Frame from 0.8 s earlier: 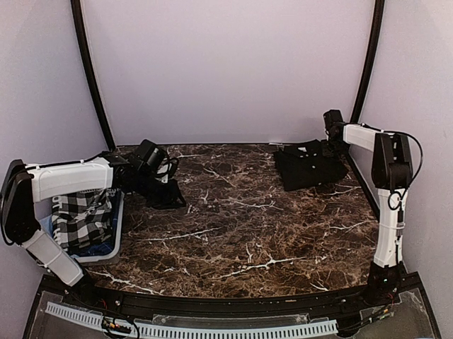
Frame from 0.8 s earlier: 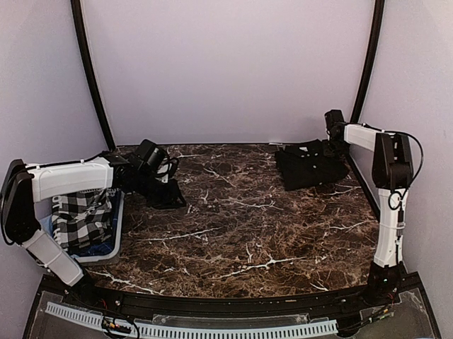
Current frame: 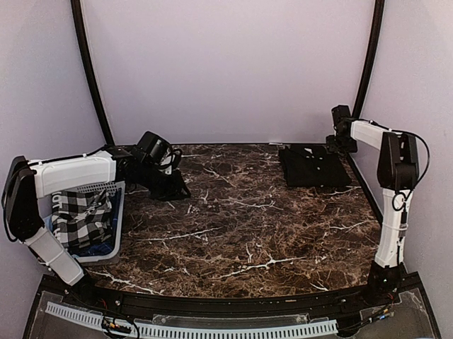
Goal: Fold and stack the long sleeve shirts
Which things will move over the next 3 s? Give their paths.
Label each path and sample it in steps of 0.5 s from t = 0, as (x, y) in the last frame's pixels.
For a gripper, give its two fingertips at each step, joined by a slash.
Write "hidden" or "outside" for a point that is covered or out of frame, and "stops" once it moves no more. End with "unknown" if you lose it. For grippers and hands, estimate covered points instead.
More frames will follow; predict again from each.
robot's left gripper: (185, 197)/(190, 196) (185, 183)/(193, 181) (180, 163)/(192, 160) (172, 153)/(185, 152) (170, 155)/(184, 154) (170, 154)/(184, 154) (173, 152)/(188, 152)
robot's right gripper: (331, 150)/(348, 148) (321, 140)/(345, 140) (287, 146)/(313, 147) (287, 142)/(311, 146) (294, 139)/(319, 143) (301, 140)/(326, 144) (298, 143)/(324, 148)

